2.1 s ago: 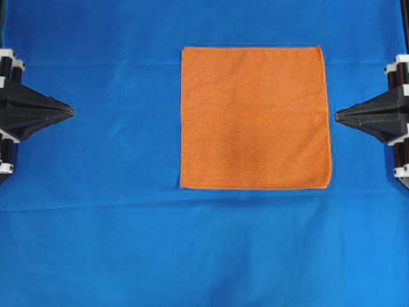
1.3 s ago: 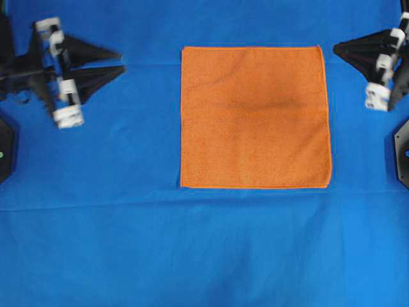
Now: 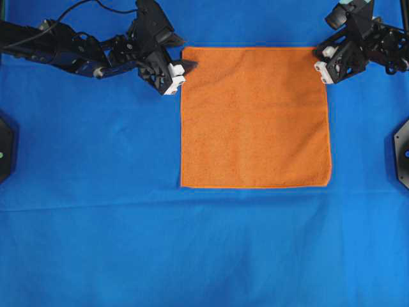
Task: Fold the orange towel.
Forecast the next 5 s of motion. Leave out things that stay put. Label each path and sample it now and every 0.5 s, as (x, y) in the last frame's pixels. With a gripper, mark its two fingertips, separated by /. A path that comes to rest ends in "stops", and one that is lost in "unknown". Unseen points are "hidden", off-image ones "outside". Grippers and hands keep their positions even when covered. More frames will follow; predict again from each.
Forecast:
orange towel: (255, 118) (256, 115) (258, 110) (257, 119) (257, 136) (256, 147) stops
robot's left gripper: (187, 41)/(200, 64) (194, 56)/(195, 58) (195, 42)/(197, 44) (194, 74)/(195, 77) (193, 134)/(193, 137) (191, 166)/(191, 169) (194, 162)/(193, 175) (190, 126)/(190, 160) (193, 101)/(198, 132) (194, 98)/(199, 126) (198, 118)/(198, 122)
robot's right gripper: (311, 54)/(328, 38) (316, 49)/(324, 43) (326, 39)/(334, 32) (323, 73)/(330, 65) (325, 133)/(330, 125) (326, 163)/(330, 154) (319, 172)/(327, 153) (319, 156)/(332, 125) (322, 123)/(341, 95) (315, 127)/(332, 100) (316, 123)/(322, 113)

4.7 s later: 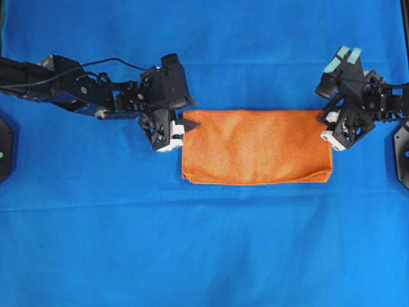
orange towel: (257, 147) (256, 146) (259, 129) (261, 121) (272, 118) (256, 108) (261, 111) (267, 115) (271, 118) (261, 117) (252, 117)
robot's left gripper: (194, 103)/(199, 125) (197, 119)/(197, 123) (191, 106)/(191, 110) (193, 109)/(194, 113) (227, 155)/(227, 160) (265, 174)/(264, 179) (279, 177)/(279, 182) (307, 182)/(306, 187) (254, 179)/(254, 184) (237, 176)/(237, 186) (239, 163)/(238, 203)
robot's right gripper: (315, 125)/(328, 105) (316, 123)/(322, 113) (329, 101)/(336, 91) (335, 96)/(342, 86) (313, 59)/(320, 48) (253, 25)/(260, 13) (260, 22)/(267, 10) (294, 24)/(302, 12) (248, 37)/(254, 26) (233, 37)/(239, 25) (225, 51)/(239, 15)

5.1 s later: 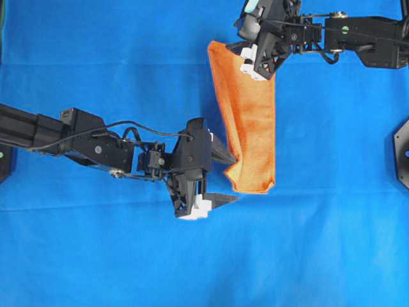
orange towel: (249, 117) (241, 119) (238, 119) (236, 119) (236, 119) (236, 119) (237, 118) (238, 117) (239, 107) (238, 125) (238, 144)
robot's left gripper: (238, 162)/(237, 204) (202, 162)/(198, 206) (154, 125)/(151, 170) (127, 102)/(126, 147) (165, 62)/(174, 105) (203, 31)/(217, 66) (207, 40)/(218, 62) (214, 53)/(215, 56) (213, 42)/(214, 45) (210, 87)/(210, 90) (207, 150)/(207, 153)
robot's right gripper: (224, 53)/(237, 18) (244, 77)/(255, 40) (286, 120)/(293, 82) (303, 131)/(307, 91) (290, 87)/(303, 52) (268, 70)/(284, 42) (264, 66)/(276, 46) (266, 62)/(271, 52) (268, 49)/(275, 39) (273, 86)/(279, 74) (276, 138)/(279, 126)

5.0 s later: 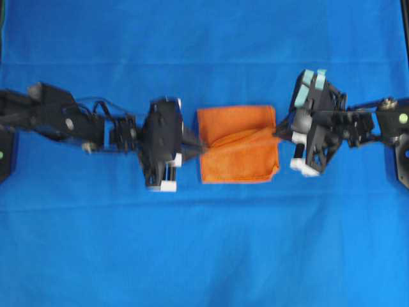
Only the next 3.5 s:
robot's left gripper: (207, 150)/(207, 153) (206, 161)/(206, 165) (205, 146)/(202, 179) (171, 130)/(168, 166) (97, 111)/(93, 151) (67, 113)/(63, 150) (67, 110)/(64, 147) (67, 110)/(64, 147)
robot's right gripper: (276, 139)/(279, 127) (271, 157)/(274, 145) (263, 175)/(269, 140) (288, 155)/(295, 117) (336, 136)/(342, 94) (347, 134)/(352, 96) stops

